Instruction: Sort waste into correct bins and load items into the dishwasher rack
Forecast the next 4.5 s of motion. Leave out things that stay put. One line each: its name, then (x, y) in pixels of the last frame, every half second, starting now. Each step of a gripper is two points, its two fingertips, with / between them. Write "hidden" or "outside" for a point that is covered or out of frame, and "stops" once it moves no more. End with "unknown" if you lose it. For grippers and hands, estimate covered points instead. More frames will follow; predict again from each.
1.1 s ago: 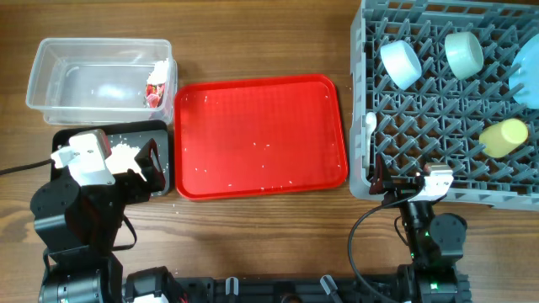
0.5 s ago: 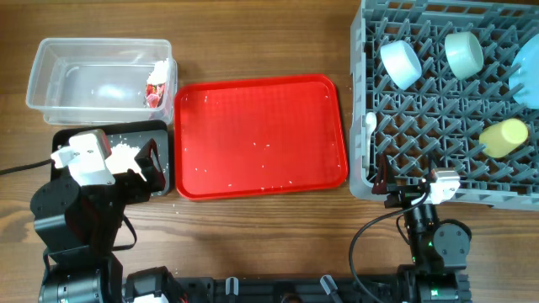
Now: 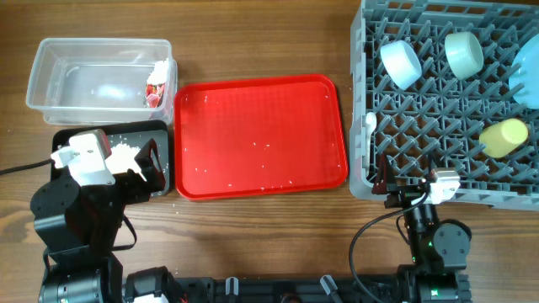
robot's left gripper: (101, 149)/(152, 141) (101, 149)/(152, 141) (110, 162)/(159, 155) (134, 165)/(180, 164) (131, 160)/(177, 158) (135, 160)/(180, 160) stops

